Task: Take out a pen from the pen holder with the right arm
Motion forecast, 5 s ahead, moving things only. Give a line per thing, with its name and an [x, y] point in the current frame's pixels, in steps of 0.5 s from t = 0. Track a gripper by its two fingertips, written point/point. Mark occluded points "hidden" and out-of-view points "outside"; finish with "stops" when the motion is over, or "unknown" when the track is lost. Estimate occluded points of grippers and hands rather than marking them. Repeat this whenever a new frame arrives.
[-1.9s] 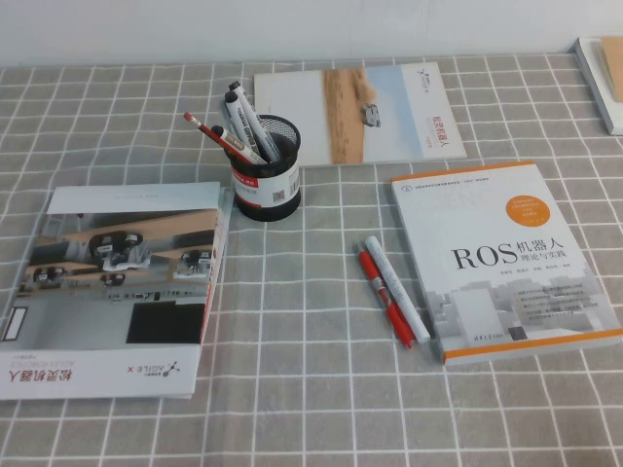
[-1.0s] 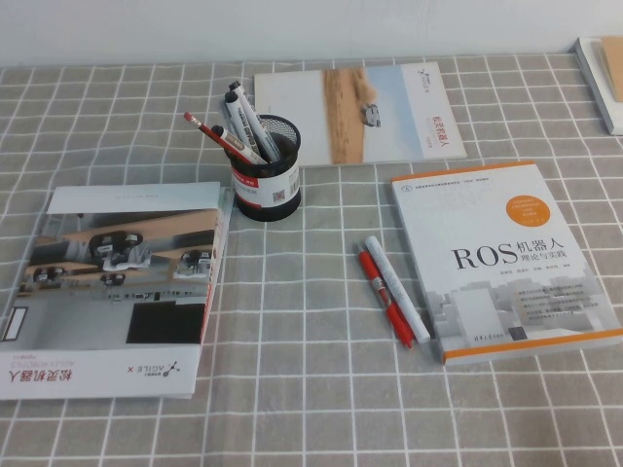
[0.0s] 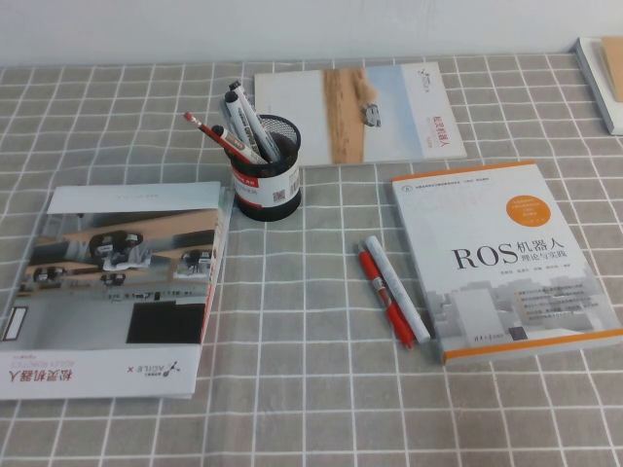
black robot gripper: outside outside [548, 280]/[551, 267] [397, 237]/[408, 223] [321, 201]/[341, 174] [249, 174]/[267, 142] [198, 155]/[216, 118] [178, 146]/[200, 107] [164, 139]/[189, 99] [169, 139]/[195, 102] [187, 133]/[201, 114]

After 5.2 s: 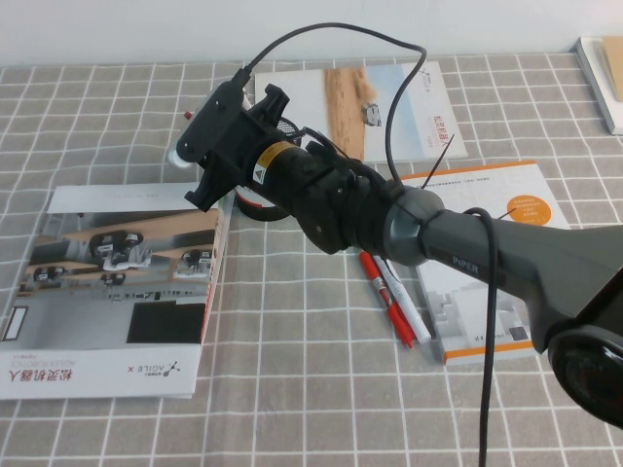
red pencil with eraser: [238, 157] [244, 139] [250, 121] [255, 103] [293, 176] [331, 248] [361, 306] [360, 303] [353, 306] stops
black robot gripper: [198, 128]/[203, 121] [206, 107]/[212, 100] [214, 86]/[221, 79] [223, 64]/[230, 58] [262, 130]/[269, 125] [301, 196]/[309, 192] [332, 248]/[341, 245] [334, 247]/[343, 244] [316, 240]/[343, 234] [341, 192]/[370, 196] [460, 247]/[486, 249]

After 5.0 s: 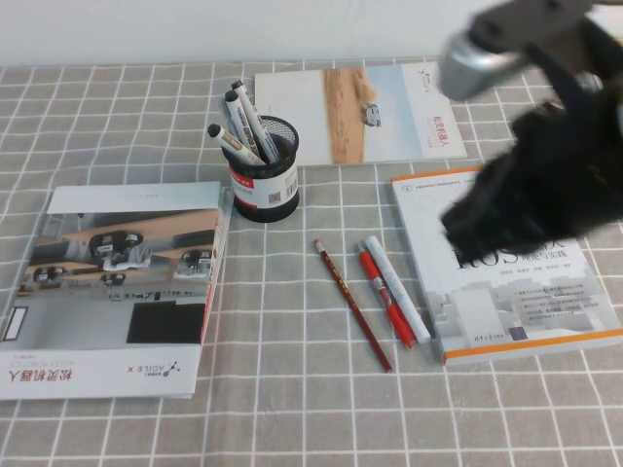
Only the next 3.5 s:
black robot gripper: [460, 247]/[486, 249] [578, 394]/[592, 410] outside outside outside outside outside outside

